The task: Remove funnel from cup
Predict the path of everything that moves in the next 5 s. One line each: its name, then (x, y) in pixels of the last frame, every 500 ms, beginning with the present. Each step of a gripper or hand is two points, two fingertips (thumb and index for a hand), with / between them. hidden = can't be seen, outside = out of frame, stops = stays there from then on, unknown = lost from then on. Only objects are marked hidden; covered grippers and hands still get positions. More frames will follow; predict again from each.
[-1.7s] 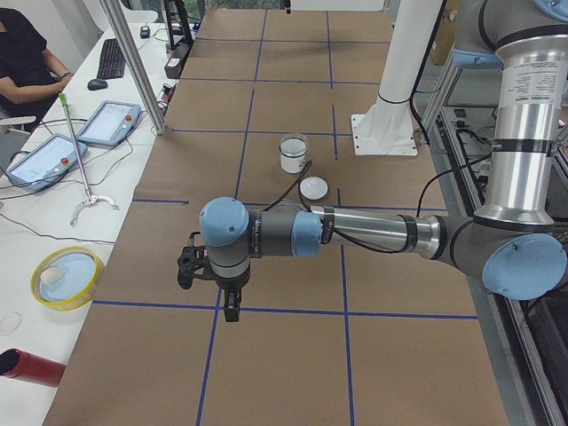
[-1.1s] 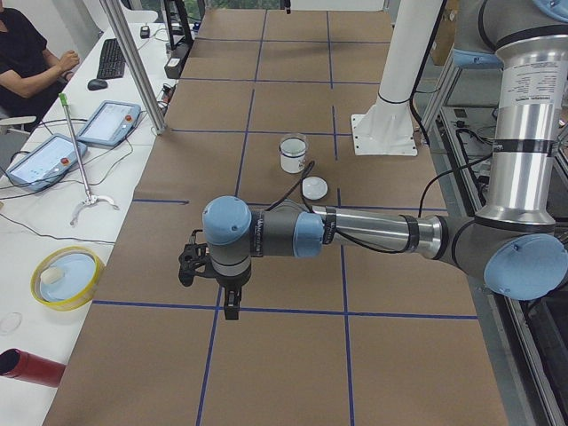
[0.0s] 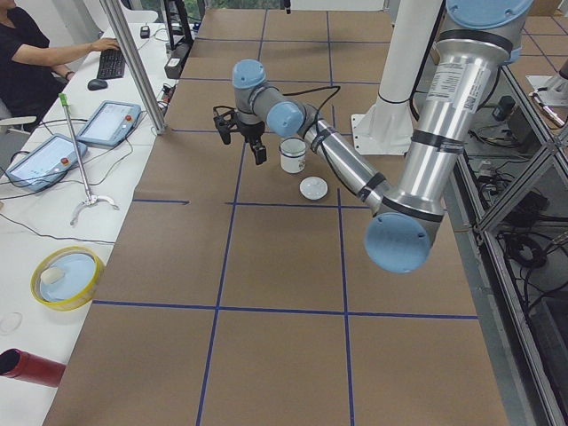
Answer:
clear glass funnel: (294, 146) (294, 146) (294, 146) (294, 146) (294, 145) (281, 134) (250, 123) (232, 133) (221, 150) (212, 163) (215, 164)
hand on the left: (113, 45)/(121, 47) (100, 51)/(107, 53) (86, 57)/(93, 58) (75, 60)/(82, 62) stops
robot's left gripper: (259, 164)/(250, 143) (282, 134)/(270, 119) (294, 136)/(281, 124) (294, 145)/(284, 137) (290, 144)/(286, 140) (274, 131)/(273, 131) (244, 109)/(244, 109) (213, 123)/(212, 123) (204, 141)/(204, 140) (208, 147)/(208, 147) (213, 149)/(212, 146)

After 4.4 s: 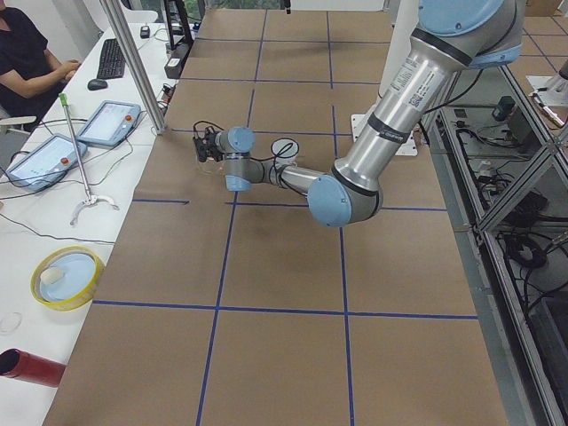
robot's left gripper: (207, 147)/(207, 146) (212, 148)/(212, 147) (221, 158)/(214, 141) (234, 168)/(225, 149) (255, 170)/(247, 151) (293, 176)/(281, 161) (318, 182)/(305, 169) (321, 186)/(309, 173) (318, 187)/(308, 175) stops

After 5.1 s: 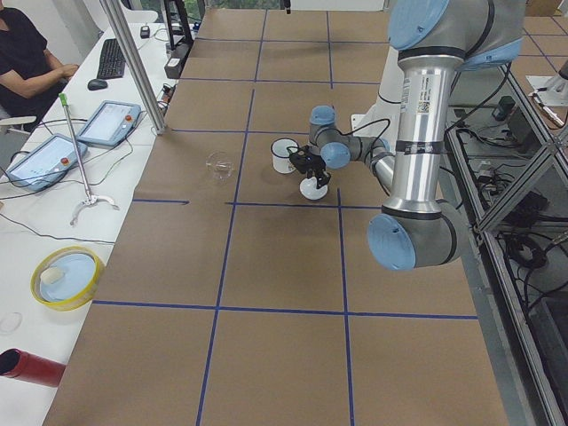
round white lid: (313, 187) (311, 174) (306, 161) (298, 151) (292, 143) (289, 143) (286, 142) stops
robot's left gripper: (319, 189)/(310, 179) (316, 182)/(311, 176) (310, 155)/(305, 149) (300, 139)/(295, 133) (295, 141)/(290, 136) (292, 139)/(288, 135) (289, 141)/(284, 136) stops

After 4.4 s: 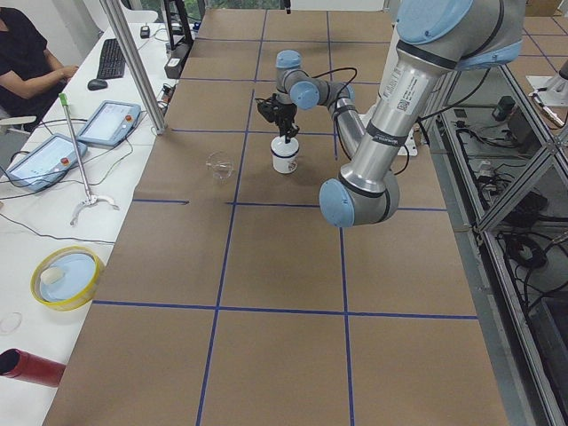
robot's left gripper: (288, 143)/(283, 138) (289, 144)/(283, 138) (286, 145)/(276, 131) (260, 173)/(255, 155) (237, 237)/(241, 214) (222, 297)/(233, 267) (230, 302)/(239, 270) (236, 303)/(245, 272) (236, 304)/(245, 272) (241, 311)/(248, 278) (240, 316)/(247, 282)

